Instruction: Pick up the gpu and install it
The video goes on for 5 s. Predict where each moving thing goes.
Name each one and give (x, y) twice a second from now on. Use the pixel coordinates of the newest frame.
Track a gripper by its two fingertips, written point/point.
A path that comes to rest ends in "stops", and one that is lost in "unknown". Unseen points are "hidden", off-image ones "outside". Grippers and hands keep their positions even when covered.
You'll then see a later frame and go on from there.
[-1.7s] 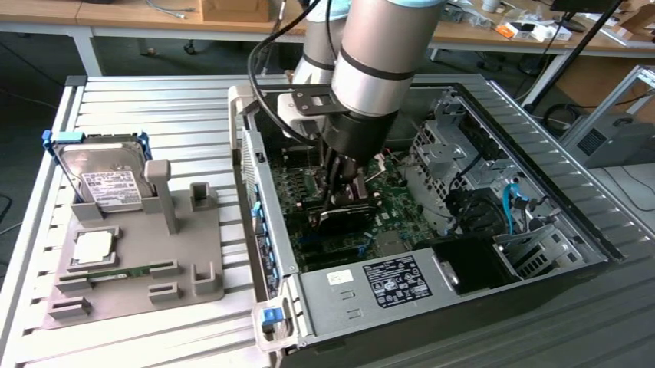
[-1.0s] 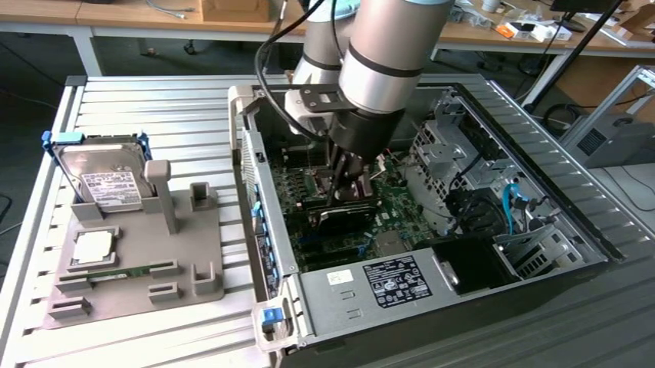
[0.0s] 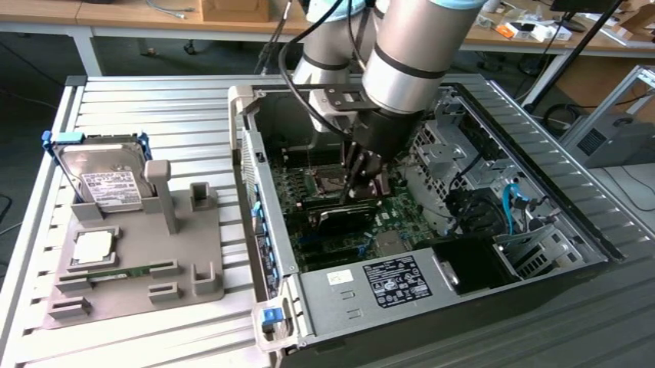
gripper: (366, 200)/(366, 200) (345, 206)/(345, 206) (336, 209)/(336, 209) (329, 212)/(330, 212) stops

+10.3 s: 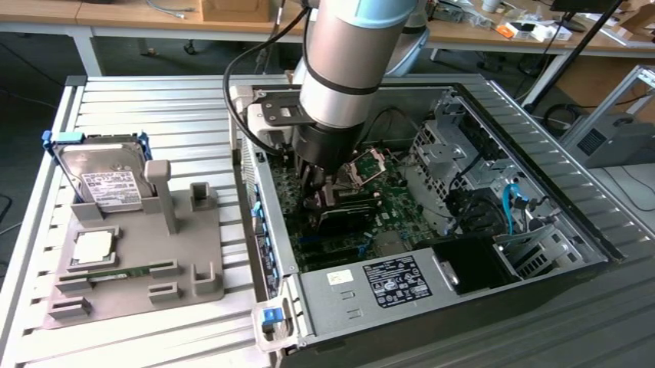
gripper: (321, 211)/(321, 211) (322, 206)/(322, 206) (324, 205)/(324, 205) (328, 204)/(328, 205) (329, 204)/(329, 205) (329, 204)/(329, 205) (328, 203)/(329, 206) (327, 199)/(331, 210) (325, 192)/(333, 215) (328, 194)/(336, 216) (341, 197)/(350, 219)

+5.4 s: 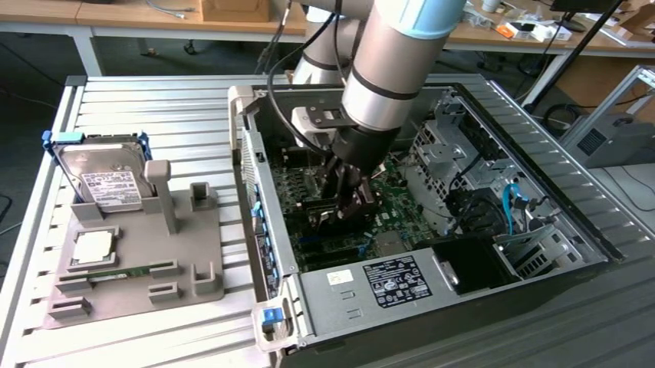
gripper: (345, 200)/(354, 221) (341, 204)/(350, 226) (339, 207)/(347, 229) stops

